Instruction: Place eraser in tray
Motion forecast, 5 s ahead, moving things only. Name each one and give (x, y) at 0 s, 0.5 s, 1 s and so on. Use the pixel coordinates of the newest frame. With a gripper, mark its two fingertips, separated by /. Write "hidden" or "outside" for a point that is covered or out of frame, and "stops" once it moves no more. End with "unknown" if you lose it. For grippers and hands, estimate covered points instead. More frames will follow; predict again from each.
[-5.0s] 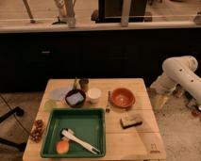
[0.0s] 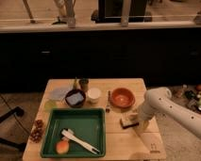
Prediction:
whiteboard eraser: (131, 122) (129, 122) (127, 123) (125, 124) (123, 125) (121, 126) (119, 127) (117, 127) (115, 128) (113, 129) (111, 130)
robot's right gripper: (140, 131)/(132, 112) (139, 132)/(132, 114) (137, 129)/(133, 119) (135, 124)/(134, 122) (136, 122)/(135, 120) (136, 121)/(135, 119) (134, 121)/(134, 119) (132, 121)/(131, 119) (130, 122)/(129, 120) (124, 124)/(123, 122) (116, 126)/(115, 124)

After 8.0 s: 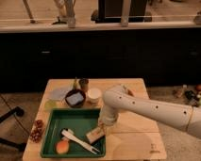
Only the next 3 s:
whiteboard eraser: (96, 134) (95, 134) (89, 132) (86, 130) (84, 129) (84, 128) (85, 127)
robot's right gripper: (102, 132)/(101, 130) (102, 131)/(100, 129) (96, 128)/(94, 126) (93, 127)/(92, 125) (90, 126)/(88, 124) (93, 129)/(87, 119) (96, 133)/(85, 115)

